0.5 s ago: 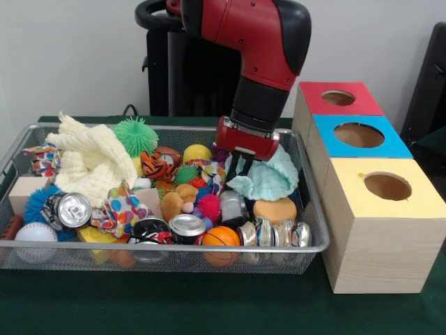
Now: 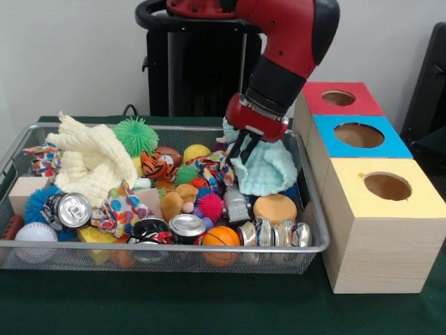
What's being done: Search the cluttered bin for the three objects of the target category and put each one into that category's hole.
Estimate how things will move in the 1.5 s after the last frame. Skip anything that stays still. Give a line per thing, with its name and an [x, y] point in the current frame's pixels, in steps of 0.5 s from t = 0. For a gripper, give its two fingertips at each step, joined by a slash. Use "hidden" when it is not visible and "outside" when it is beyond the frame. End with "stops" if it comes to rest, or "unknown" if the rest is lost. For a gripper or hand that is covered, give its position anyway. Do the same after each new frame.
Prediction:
mint green cloth: [261, 161] [260, 140] [227, 118] [169, 121]
gripper: [228, 167]/[228, 167] [233, 121]/[233, 121] [212, 49]/[212, 49] [107, 53]/[107, 53]

